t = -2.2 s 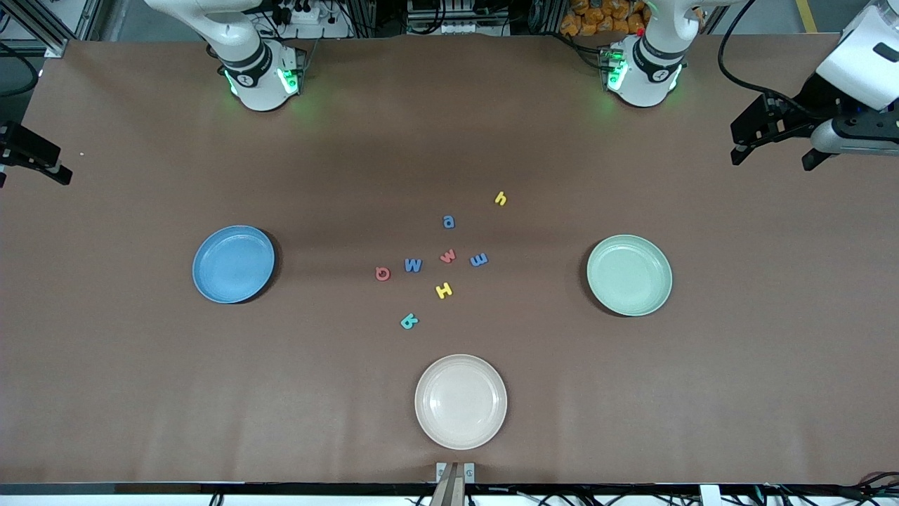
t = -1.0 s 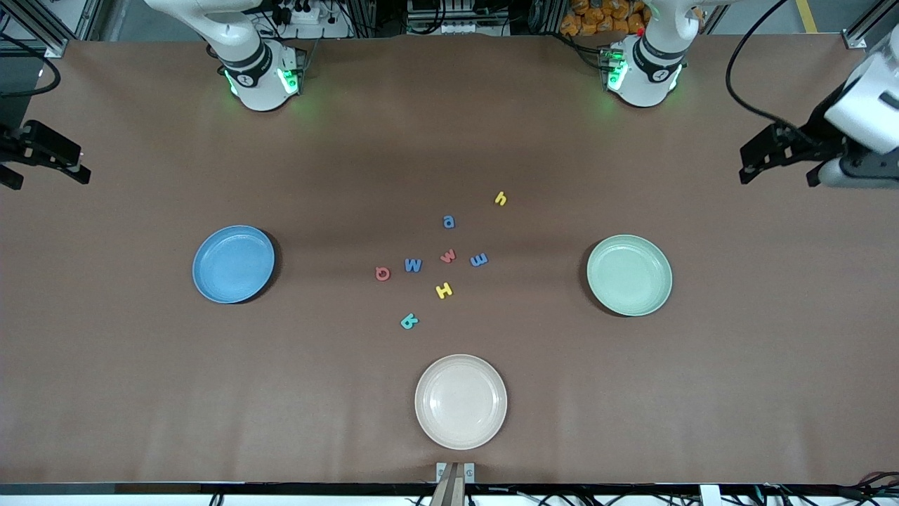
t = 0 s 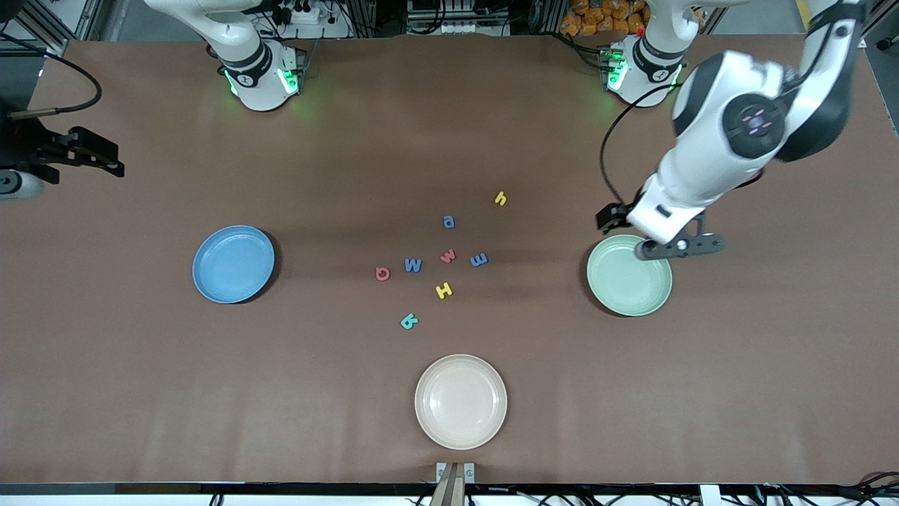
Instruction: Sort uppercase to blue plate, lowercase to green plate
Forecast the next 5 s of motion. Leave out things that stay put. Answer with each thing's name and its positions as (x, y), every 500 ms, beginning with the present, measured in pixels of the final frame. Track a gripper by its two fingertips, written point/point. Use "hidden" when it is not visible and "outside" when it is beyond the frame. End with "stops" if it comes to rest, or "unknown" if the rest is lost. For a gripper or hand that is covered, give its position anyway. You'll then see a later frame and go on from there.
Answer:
robot's left gripper: (606, 232)/(652, 227) (589, 242)/(632, 234) (566, 234)/(609, 229) (571, 240)/(614, 237) (564, 244)/(605, 243) (536, 228)/(576, 231) (499, 206)/(537, 215) (487, 192)/(520, 206) (494, 189)/(525, 204) (490, 194)/(520, 209) (488, 194)/(518, 209)
robot's right gripper: (63, 178)/(122, 172) (134, 203)/(187, 201) (258, 229)/(302, 235) (307, 252)/(348, 257) (345, 253)/(383, 254) (353, 259)/(389, 257) (356, 270)/(389, 269) (361, 274)/(391, 273) stops

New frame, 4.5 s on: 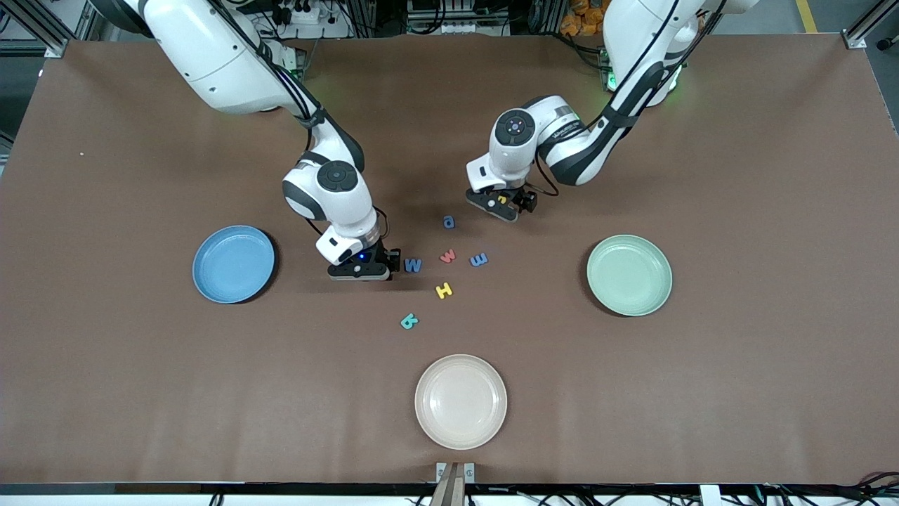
yellow lowercase letter: (500, 198) (500, 198) (500, 198) (500, 198) hidden hidden hidden hidden (655, 277) (643, 285) (639, 288)
robot's left gripper: (489, 195)/(520, 210) (488, 194)/(518, 209) (487, 192)/(517, 207) (488, 194)/(510, 204) (495, 198)/(503, 202) (500, 210)/(509, 213) (541, 230)/(552, 231) (600, 254)/(612, 253) (648, 275)/(659, 273) (628, 274)/(663, 266) (596, 269)/(636, 264)
robot's right gripper: (365, 279)/(389, 278) (367, 278)/(390, 278) (370, 278)/(388, 278) (372, 278)/(388, 278) (374, 278)/(387, 278) (367, 282)/(381, 282) (312, 297)/(327, 296) (264, 299)/(280, 296) (231, 286)/(246, 282) (234, 275)/(255, 268) (245, 273)/(272, 267)

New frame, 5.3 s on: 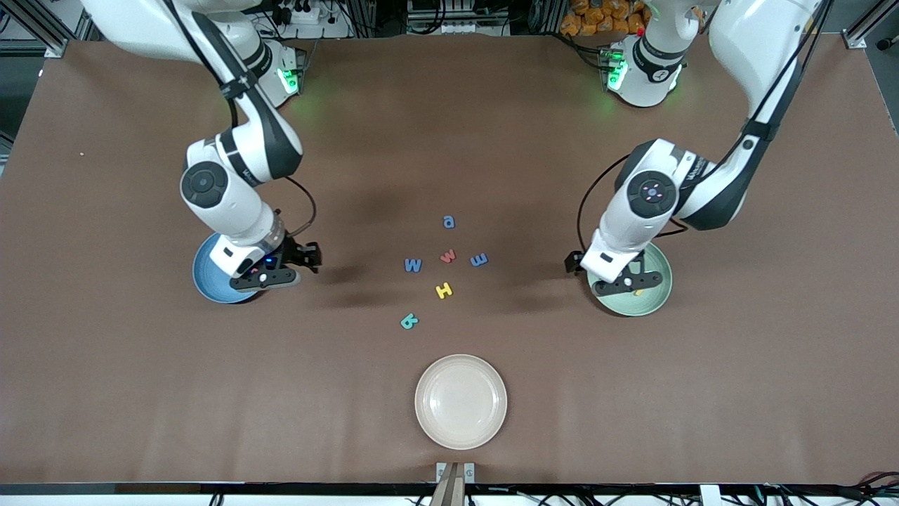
teal letter R: (409, 322) (409, 322) (409, 322) (409, 322) (409, 322) (409, 322) (409, 322) (409, 322) (409, 322) (405, 322) (385, 325)
robot's left gripper: (576, 274)/(615, 266) (560, 282)/(596, 270) (566, 285)/(602, 272) (569, 286)/(605, 273) (574, 289)/(609, 275) (578, 291)/(613, 276) (579, 291)/(614, 276) (580, 291)/(615, 276) (581, 291)/(616, 276) (579, 291)/(614, 276) (566, 285)/(600, 270)
robot's right gripper: (289, 274)/(316, 270) (336, 281)/(362, 284) (377, 296)/(398, 304) (382, 310)/(402, 320) (392, 311)/(411, 324) (391, 315)/(408, 328) (394, 317)/(411, 331) (402, 314)/(416, 325) (404, 316)/(414, 324) (403, 317)/(411, 323) (374, 316)/(385, 321)

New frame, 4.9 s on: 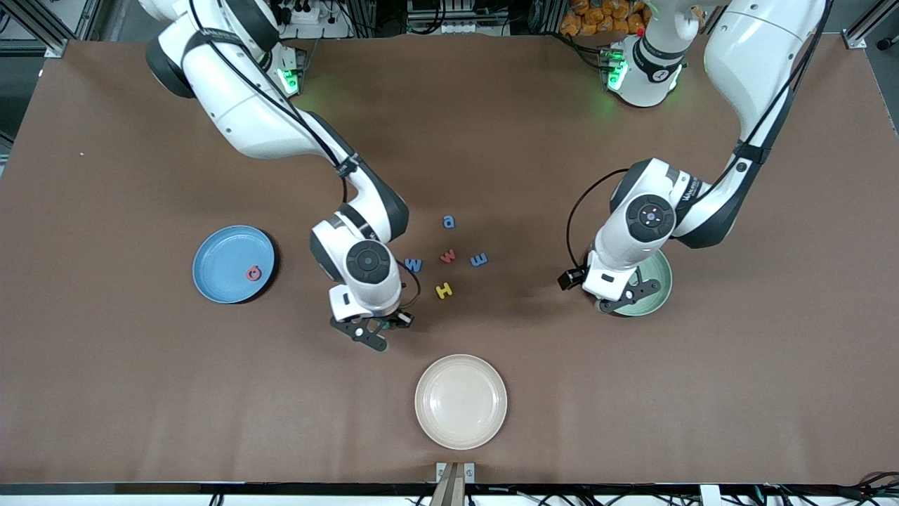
teal letter R: (385, 325) hidden hidden hidden hidden hidden hidden hidden hidden hidden (237, 275)
robot's left gripper: (569, 287)/(604, 272) (524, 275)/(555, 256) (476, 273)/(499, 246) (450, 278)/(470, 249) (436, 281)/(456, 253) (433, 274)/(453, 246) (436, 274)/(456, 247) (434, 270)/(455, 243) (440, 268)/(450, 255) (452, 272)/(460, 260) (515, 294)/(524, 280)
robot's right gripper: (381, 317)/(391, 322) (331, 313)/(343, 316) (262, 296)/(275, 296) (248, 273)/(260, 272) (223, 269)/(235, 267) (215, 268)/(243, 265) (232, 267)/(259, 266) (270, 265)/(296, 266) (285, 262)/(312, 265) (288, 262)/(314, 264) (342, 258)/(367, 263)

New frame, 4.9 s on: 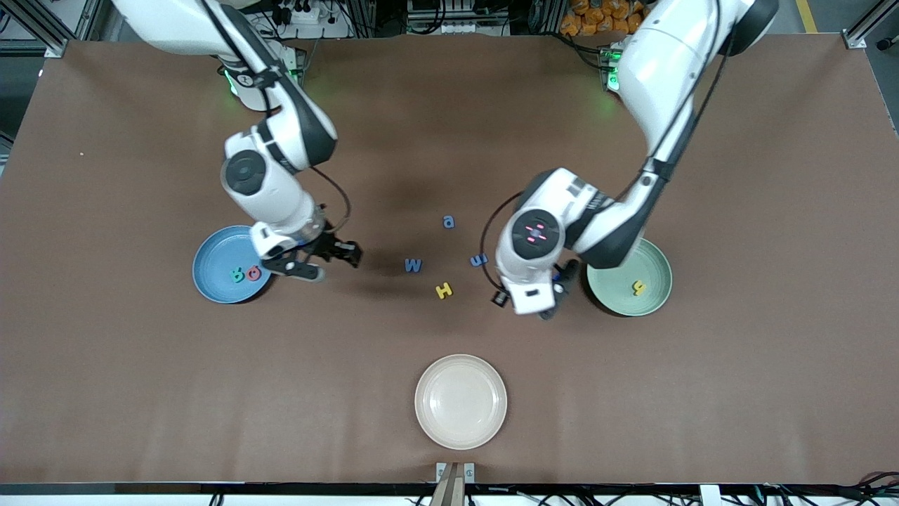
robot's left gripper: (505, 292)/(514, 278) (565, 297)/(574, 284) (601, 290)/(611, 278) (617, 281)/(628, 269) (618, 284)/(643, 260) (610, 284)/(638, 258) (609, 283)/(636, 258) (608, 283)/(636, 258) (607, 283)/(634, 257) (588, 278)/(617, 254) (511, 250)/(542, 229)
robot's right gripper: (330, 259)/(355, 264) (389, 252)/(413, 258) (391, 265)/(415, 270) (397, 262)/(421, 267) (397, 264)/(420, 268) (398, 264)/(419, 268) (400, 265)/(419, 269) (402, 267)/(417, 270) (397, 270)/(412, 272) (351, 280)/(367, 281) (272, 286)/(290, 284)

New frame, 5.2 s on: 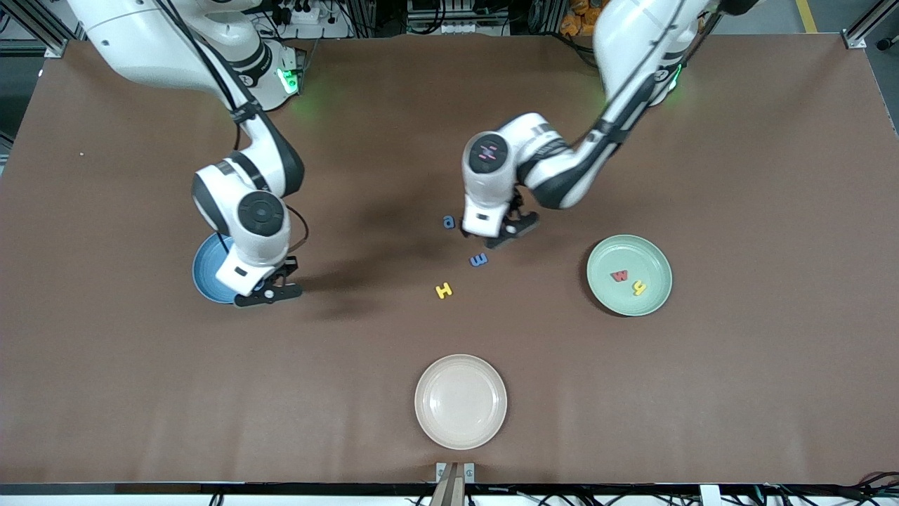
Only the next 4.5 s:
robot's left gripper: (476, 234)/(507, 215) (450, 226)/(482, 214) (438, 225)/(472, 216) (436, 224)/(470, 218) (434, 223)/(468, 218) (438, 224)/(465, 219) (446, 224)/(456, 222) (468, 243)/(478, 239) (544, 268)/(554, 263) (605, 271)/(616, 266)
robot's right gripper: (252, 283)/(270, 280) (230, 277)/(247, 273) (223, 276)/(246, 270) (225, 275)/(248, 270) (232, 273)/(252, 270) (246, 272)/(265, 269) (260, 271)/(277, 270) (302, 270)/(320, 270) (339, 268)/(356, 270) (399, 267)/(422, 268)

